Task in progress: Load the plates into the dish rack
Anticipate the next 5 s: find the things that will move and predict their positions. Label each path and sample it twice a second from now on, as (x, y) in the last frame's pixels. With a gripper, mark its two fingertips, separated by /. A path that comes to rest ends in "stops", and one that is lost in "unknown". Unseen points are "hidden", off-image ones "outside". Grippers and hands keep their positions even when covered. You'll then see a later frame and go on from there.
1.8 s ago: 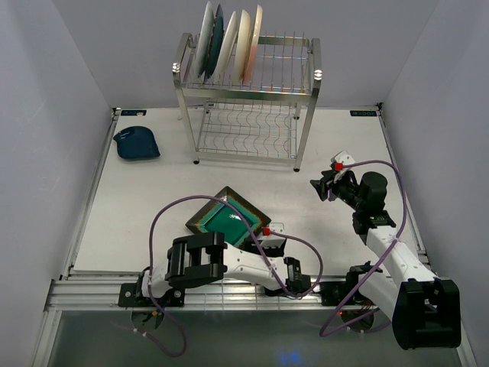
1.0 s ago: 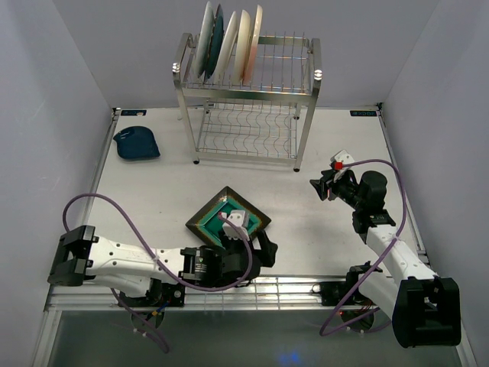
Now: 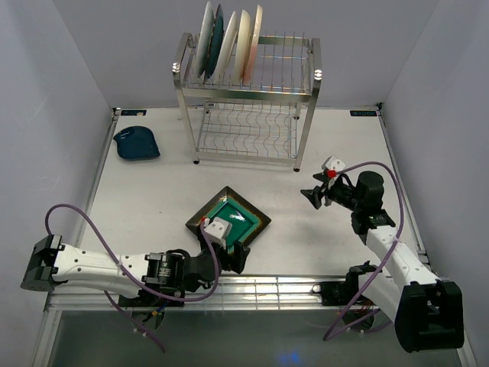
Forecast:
green square plate: (228, 224) (228, 224) (228, 224) (228, 224) (228, 224) (228, 224) (228, 224) (228, 224) (228, 223) (232, 225) (242, 227)
robot's left gripper: (225, 236)/(248, 247) (218, 230)/(241, 240) (213, 232)/(237, 240) (209, 235)/(233, 243) (206, 236)/(230, 244) (204, 234)/(226, 242) (205, 236)/(229, 245) (206, 236)/(229, 245) (209, 234)/(232, 246) (220, 226)/(241, 245) (234, 222)/(250, 249)
robot's right gripper: (300, 190)/(312, 176) (284, 229)/(289, 205) (278, 247)/(277, 222) (277, 238)/(275, 220) (273, 238)/(271, 220) (267, 243)/(264, 227) (260, 243)/(257, 230) (253, 236)/(250, 228) (250, 232)/(250, 231) (254, 236)/(254, 235) (259, 237)/(259, 236)

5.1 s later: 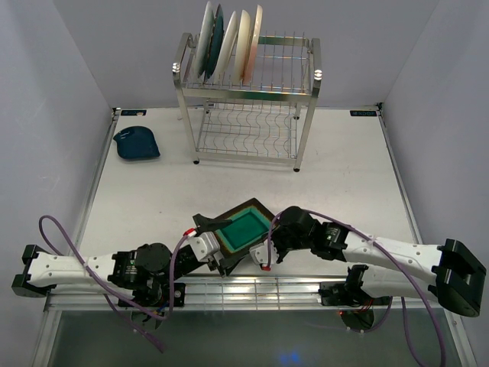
green square plate: (244, 228) (249, 229) (254, 228) (255, 228) (256, 229) (257, 229) (256, 228) (255, 226) (253, 223) (251, 219) (251, 210)
robot's left gripper: (234, 222)/(249, 250) (236, 223)/(250, 252) (241, 231)/(252, 260) (243, 235)/(252, 262) (242, 238)/(250, 257) (245, 244)/(247, 250) (247, 250)/(247, 252) (245, 244)/(246, 246) (245, 243)/(246, 245) (242, 240)/(244, 242) (241, 233)/(242, 235)
robot's right gripper: (262, 238)/(262, 237) (267, 236)/(267, 235) (272, 234)/(272, 234) (274, 235)/(274, 234) (274, 236)/(274, 235) (274, 236)/(274, 235) (273, 237)/(273, 236) (270, 239)/(263, 221) (272, 194)/(276, 176) (309, 156)/(318, 148) (318, 167)/(325, 162)

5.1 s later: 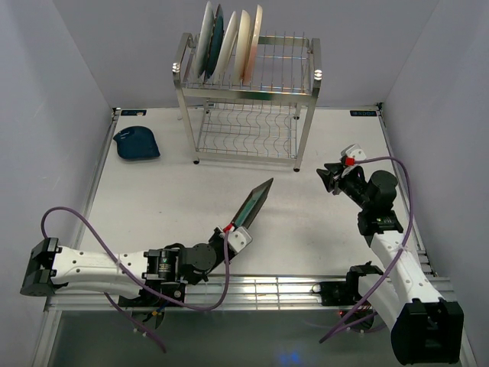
green square plate: (251, 208) (257, 184) (264, 163) (267, 116) (284, 71) (301, 33) (278, 17) (277, 17) (281, 22) (272, 28) (264, 35)
robot's left gripper: (243, 229)/(244, 231) (251, 210)/(253, 211) (259, 191)/(261, 192) (268, 146)/(270, 147) (289, 105)/(291, 106) (302, 62)/(305, 63) (279, 40)/(282, 41) (276, 33)/(279, 34) (281, 35)/(283, 36) (274, 33)/(276, 34) (262, 52)/(264, 53)
robot's right gripper: (317, 169)/(324, 164) (316, 169)/(322, 164) (314, 171)/(319, 167) (312, 172)/(318, 168) (312, 172)/(317, 168) (311, 173)/(316, 169) (311, 173)/(316, 169) stops

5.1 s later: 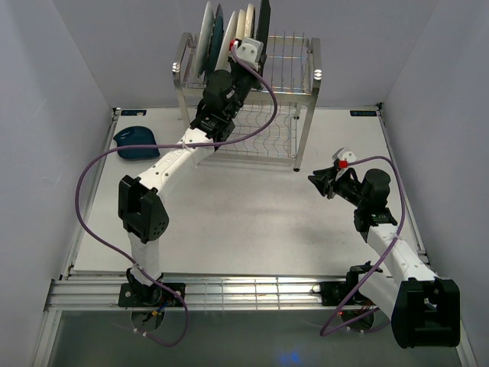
robot's left gripper: (261, 52)/(263, 53) (256, 44)/(262, 46) (229, 11)/(243, 14) (201, 23)/(219, 26) (167, 65)/(183, 62) (147, 92)/(168, 87) (142, 115)/(162, 114) (140, 141)/(160, 144) (144, 153)/(162, 157) stops

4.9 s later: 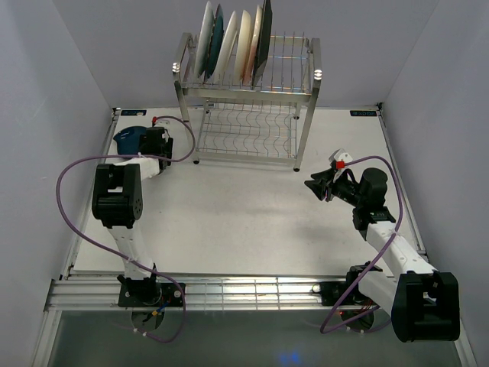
robot's left gripper: (144, 156)/(161, 158) (148, 155)/(158, 157) (150, 155)/(158, 156) (155, 155)/(163, 156) (162, 155)/(170, 157) (146, 149)/(161, 151) (145, 155)/(159, 159) (136, 150)/(158, 157) (137, 154)/(156, 161) stops

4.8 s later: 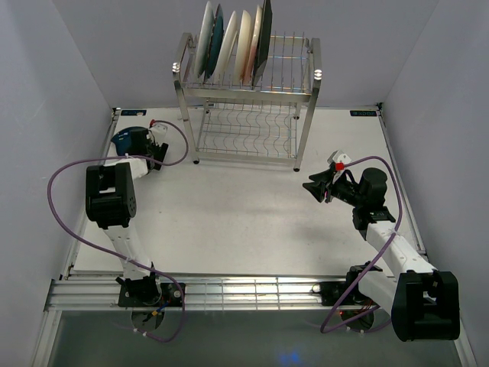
dark blue leaf-shaped plate: (134, 143) (134, 143) (134, 144) (137, 149) (137, 150) (137, 151) (137, 152) (141, 151) (146, 149) (144, 145) (151, 134)
robot's left gripper: (138, 155)/(155, 161) (142, 155)/(156, 160) (148, 154)/(156, 158) (159, 154)/(161, 156) (157, 156)/(164, 160) (156, 159)/(159, 161) (157, 159)/(157, 159) (162, 150)/(162, 150) (163, 144)/(163, 144) (150, 138)/(150, 138) (149, 128)/(149, 128)

